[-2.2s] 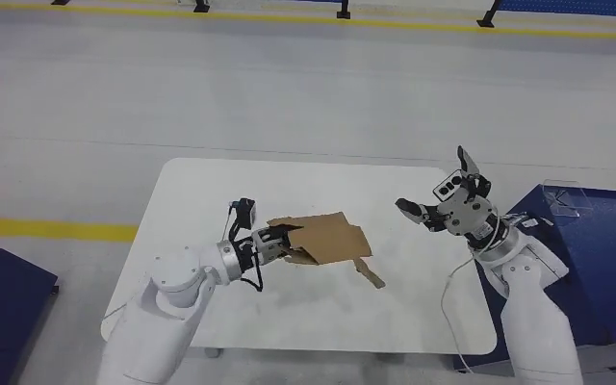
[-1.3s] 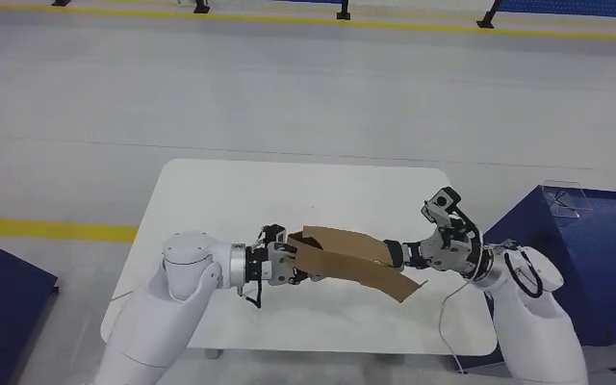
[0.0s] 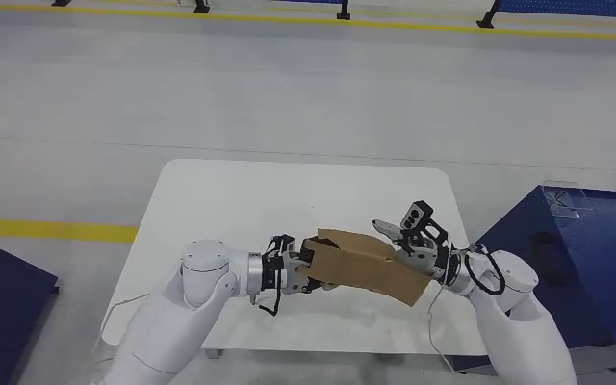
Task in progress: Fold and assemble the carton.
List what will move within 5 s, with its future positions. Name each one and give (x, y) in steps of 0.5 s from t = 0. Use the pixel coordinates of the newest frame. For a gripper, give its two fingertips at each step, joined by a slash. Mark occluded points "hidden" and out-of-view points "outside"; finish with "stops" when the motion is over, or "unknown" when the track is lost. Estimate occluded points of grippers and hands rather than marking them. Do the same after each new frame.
brown cardboard carton: (364, 264) (361, 256) (377, 226) (380, 221) (378, 231) (380, 233) (381, 233) (384, 231) (386, 233) (382, 239) (383, 229)
robot's left gripper: (343, 272)/(343, 271) (342, 265)/(343, 258) (329, 284)/(336, 227) (329, 284)/(335, 226) (307, 265)/(322, 212) (314, 271)/(340, 223) (329, 276)/(356, 226) (328, 278)/(349, 223) (320, 290)/(339, 237) (319, 290)/(335, 240) (313, 295)/(335, 241)
robot's right gripper: (377, 220)/(356, 258) (363, 239)/(363, 239) (377, 219)/(377, 219) (383, 210)/(383, 211) (380, 223)/(379, 224) (383, 226)/(382, 226) (378, 232)/(378, 232) (392, 221)/(391, 221) (395, 218)/(395, 219) (391, 227)/(391, 227) (395, 224)/(395, 225)

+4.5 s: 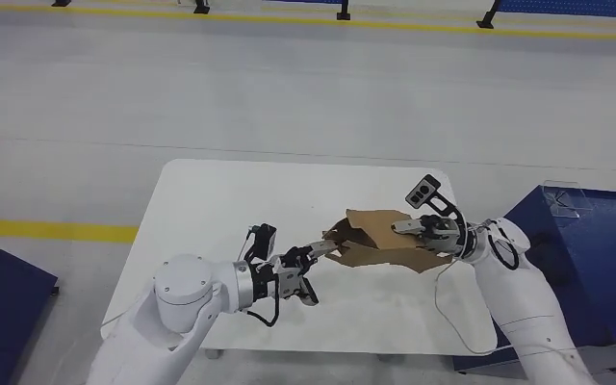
brown cardboard carton: (382, 239) (383, 228) (381, 223) (377, 232) (379, 237) (382, 239) (382, 250) (380, 252) (378, 246) (376, 238) (366, 234)
robot's left gripper: (318, 291)/(335, 240) (314, 295)/(336, 241) (318, 281)/(320, 220) (328, 301)/(343, 244) (341, 303)/(360, 247) (338, 300)/(351, 241) (346, 307)/(366, 249) (343, 305)/(363, 247) (343, 305)/(363, 247) (334, 285)/(342, 224) (273, 292)/(226, 216)
robot's right gripper: (391, 227)/(390, 228) (395, 224)/(394, 224) (394, 206)/(393, 206) (383, 225)/(383, 226) (385, 235)/(385, 235) (390, 232)/(390, 232) (389, 239)/(388, 240) (385, 242)/(385, 242) (385, 242)/(385, 242) (384, 226)/(384, 226) (386, 213)/(385, 214)

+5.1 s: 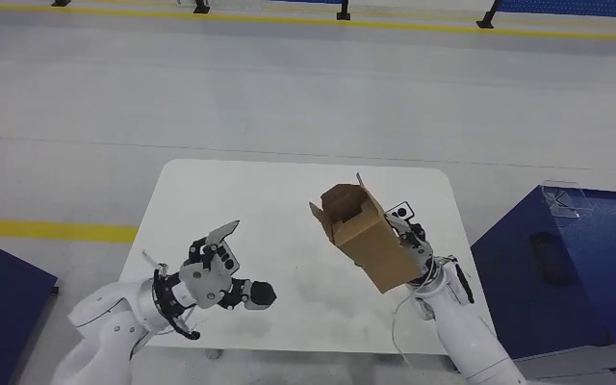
brown cardboard carton: (365, 234) (363, 250) (359, 257) (355, 264) (353, 261) (351, 273) (351, 260) (348, 265) (346, 276) (344, 286) (350, 277)
robot's left gripper: (276, 293)/(233, 219) (291, 304)/(269, 227) (309, 323)/(296, 247) (315, 328)/(310, 252) (310, 315)/(299, 236) (313, 308)/(304, 231) (304, 306)/(277, 222) (298, 289)/(257, 215) (271, 292)/(317, 270) (277, 301)/(328, 278) (284, 296)/(335, 274)
robot's right gripper: (385, 214)/(384, 215) (382, 232)/(382, 232) (373, 247)/(373, 247) (366, 252)/(365, 253) (366, 248)/(366, 248) (364, 266)/(363, 266) (366, 251)/(365, 251) (362, 255)/(361, 255) (355, 277)/(355, 277) (359, 282)/(358, 282) (359, 276)/(359, 277)

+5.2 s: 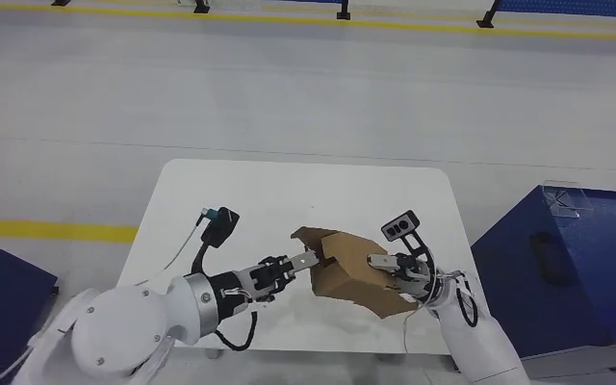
brown cardboard carton: (353, 271) (355, 277) (358, 283) (360, 286) (364, 294) (368, 301) (369, 295) (371, 292) (372, 290) (371, 296) (369, 295)
robot's left gripper: (274, 282)/(318, 255) (270, 297)/(316, 273) (275, 282)/(317, 257) (230, 265)/(266, 237) (262, 276)/(305, 265) (274, 281)/(320, 271) (275, 275)/(318, 266) (283, 284)/(327, 276) (284, 300)/(335, 297) (287, 297)/(339, 288) (290, 279)/(336, 266)
robot's right gripper: (367, 260)/(366, 260) (372, 266)/(372, 267) (367, 270)/(366, 271) (365, 247)/(365, 248) (361, 266)/(360, 267) (366, 267)/(366, 268) (366, 264)/(366, 265) (369, 263)/(368, 264) (370, 262)/(369, 263) (372, 263)/(372, 264) (368, 272)/(367, 273)

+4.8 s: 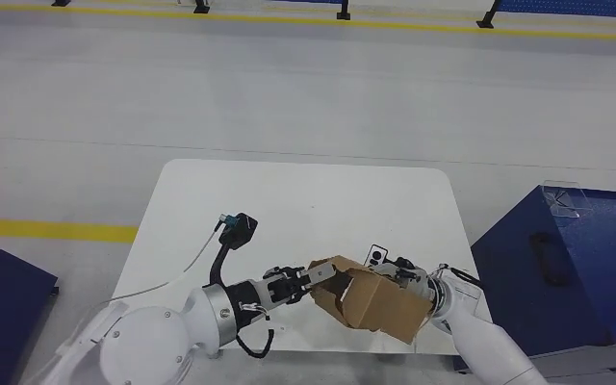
brown cardboard carton: (369, 297) (370, 292) (368, 291) (371, 287) (374, 284) (378, 288) (383, 294) (381, 296) (380, 300) (377, 299) (377, 289)
robot's left gripper: (289, 281)/(335, 267) (292, 279)/(339, 267) (297, 271)/(335, 254) (302, 283)/(345, 268) (311, 279)/(352, 265) (255, 238)/(279, 210) (292, 280)/(332, 266) (305, 294)/(351, 282) (306, 306)/(357, 292) (284, 276)/(323, 249) (277, 264)/(309, 234)
robot's right gripper: (369, 269)/(369, 270) (372, 263)/(372, 264) (369, 263)/(369, 263) (377, 256)/(377, 257) (377, 258)/(377, 258) (390, 243)/(390, 243) (379, 260)/(378, 261) (377, 264)/(376, 265) (374, 270)/(373, 271) (374, 268)/(373, 269) (376, 215)/(376, 216)

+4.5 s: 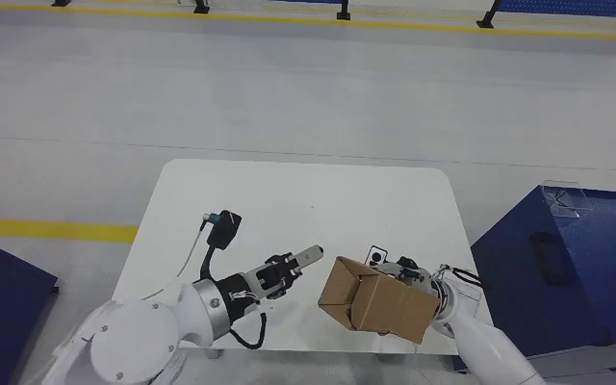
brown cardboard carton: (377, 299) (377, 289) (377, 279) (344, 275) (333, 269) stops
robot's left gripper: (284, 276)/(323, 249) (277, 264)/(309, 234) (278, 264)/(309, 234) (277, 264)/(309, 234) (277, 264)/(309, 234) (278, 264)/(309, 234) (277, 264)/(309, 234) (262, 269)/(316, 251) (274, 275)/(327, 262) (282, 275)/(334, 263) (281, 266)/(332, 245)
robot's right gripper: (374, 268)/(373, 269) (376, 215)/(376, 216) (382, 255)/(382, 255) (360, 282)/(354, 281) (389, 212)/(356, 223) (421, 173)/(383, 227) (420, 178)/(384, 232) (384, 209)/(408, 235) (365, 244)/(403, 259) (358, 256)/(397, 266) (344, 263)/(384, 270)

